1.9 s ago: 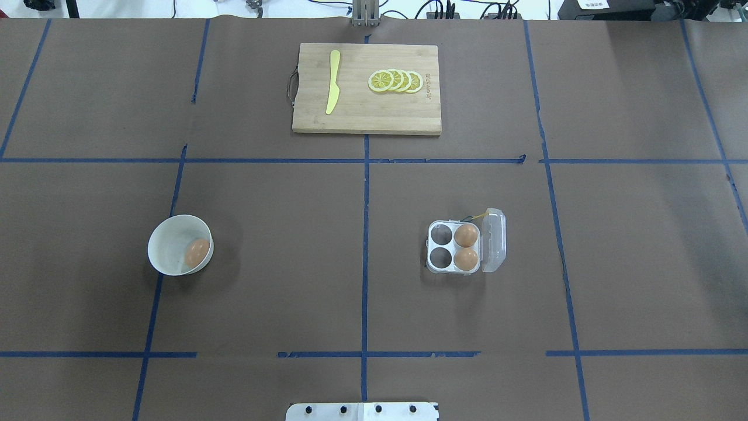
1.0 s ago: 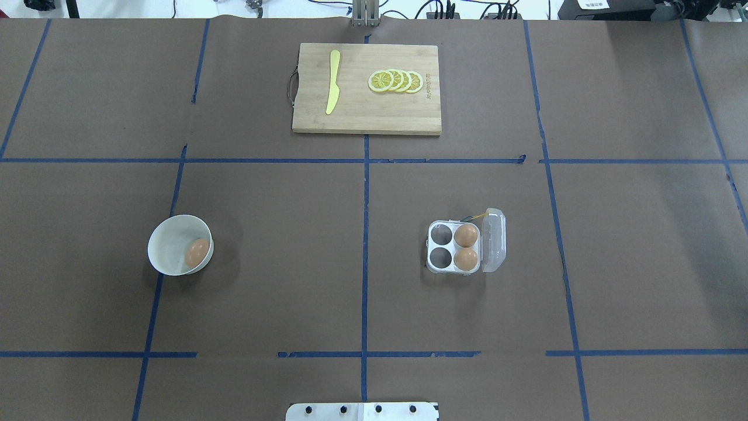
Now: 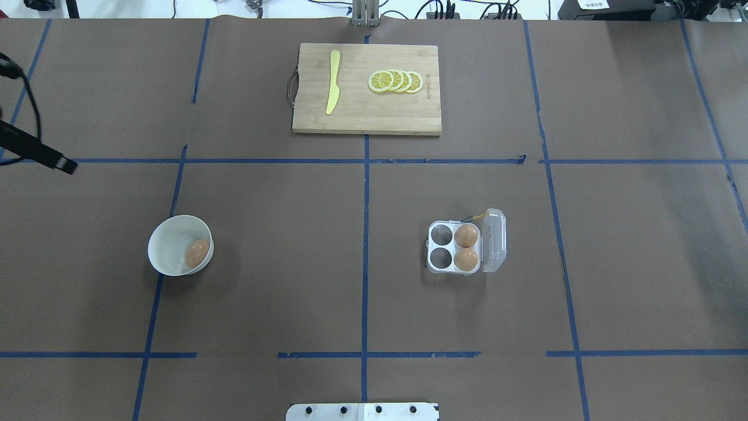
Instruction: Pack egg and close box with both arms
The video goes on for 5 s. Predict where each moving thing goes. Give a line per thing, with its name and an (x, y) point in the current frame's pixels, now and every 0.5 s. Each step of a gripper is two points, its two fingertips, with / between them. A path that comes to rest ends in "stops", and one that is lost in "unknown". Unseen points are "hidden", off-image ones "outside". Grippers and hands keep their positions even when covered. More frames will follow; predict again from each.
brown egg: (196, 251) (196, 251) (196, 251) (196, 251) (195, 251) (194, 251) (192, 251) (183, 235) (170, 196) (284, 211) (386, 226)
robot's left gripper: (42, 152)/(72, 169) (147, 210)/(170, 226) (171, 232)/(193, 243) (179, 238)/(200, 249) (187, 247)/(205, 257) (187, 246)/(205, 256) (188, 246)/(204, 255) (185, 238)/(200, 247) (160, 191)/(175, 199) (269, 202)/(287, 207) (395, 230)/(416, 233)

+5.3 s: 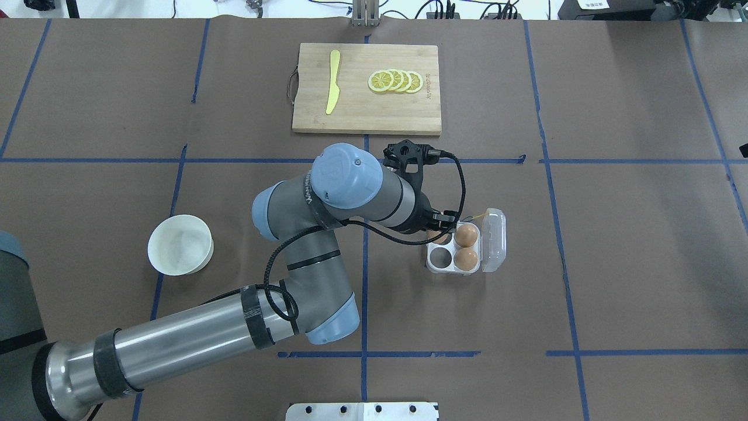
brown egg: (442, 233) (447, 241) (442, 255) (442, 257) (430, 254) (418, 251) (410, 249) stops
clear plastic egg box: (465, 243) (465, 243) (465, 243) (465, 243) (450, 242) (435, 242) (424, 241) stops
robot's left gripper: (428, 226)/(450, 229) (439, 237)/(461, 239) (429, 238)/(469, 244) (389, 213)/(431, 217) (317, 166)/(356, 170) (281, 128)/(319, 130) (261, 110)/(298, 111) (192, 104)/(228, 112) (47, 81)/(85, 105) outside outside
robot's right gripper: (746, 152)/outside (745, 152)/outside (739, 153)/outside (671, 158)/(707, 160) (551, 193)/(587, 203) (441, 236)/(479, 248) (397, 211)/(440, 227) (473, 159)/(516, 177) (652, 124)/(695, 129) outside outside

